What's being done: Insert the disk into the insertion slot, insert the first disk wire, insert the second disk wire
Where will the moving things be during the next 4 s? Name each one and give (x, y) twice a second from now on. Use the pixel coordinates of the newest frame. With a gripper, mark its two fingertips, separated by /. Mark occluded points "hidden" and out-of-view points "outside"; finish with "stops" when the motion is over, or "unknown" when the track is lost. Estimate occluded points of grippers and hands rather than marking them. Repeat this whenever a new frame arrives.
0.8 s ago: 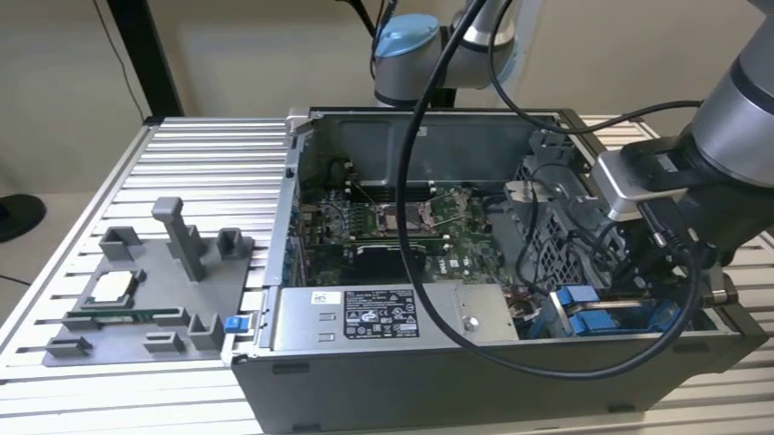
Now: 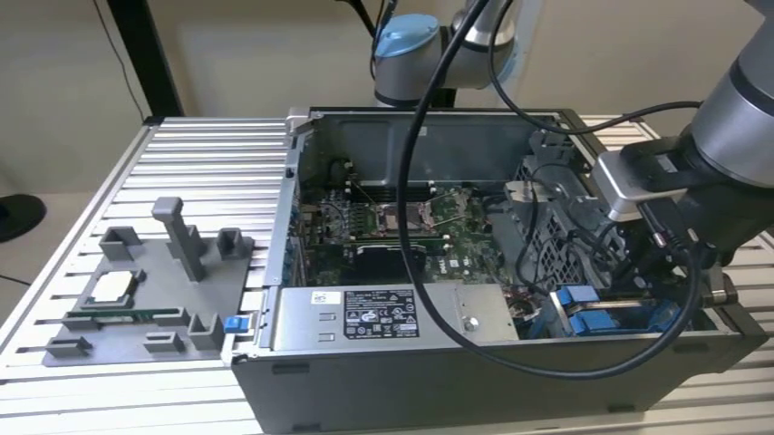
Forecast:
gripper: (624, 280)/(624, 280) (624, 280)/(624, 280) (624, 280)/(624, 280) (624, 280)/(624, 280) (622, 282)/(622, 282) (620, 285)/(620, 285) (608, 242)/(648, 320) (615, 230)/(658, 309) (626, 213)/(672, 294)

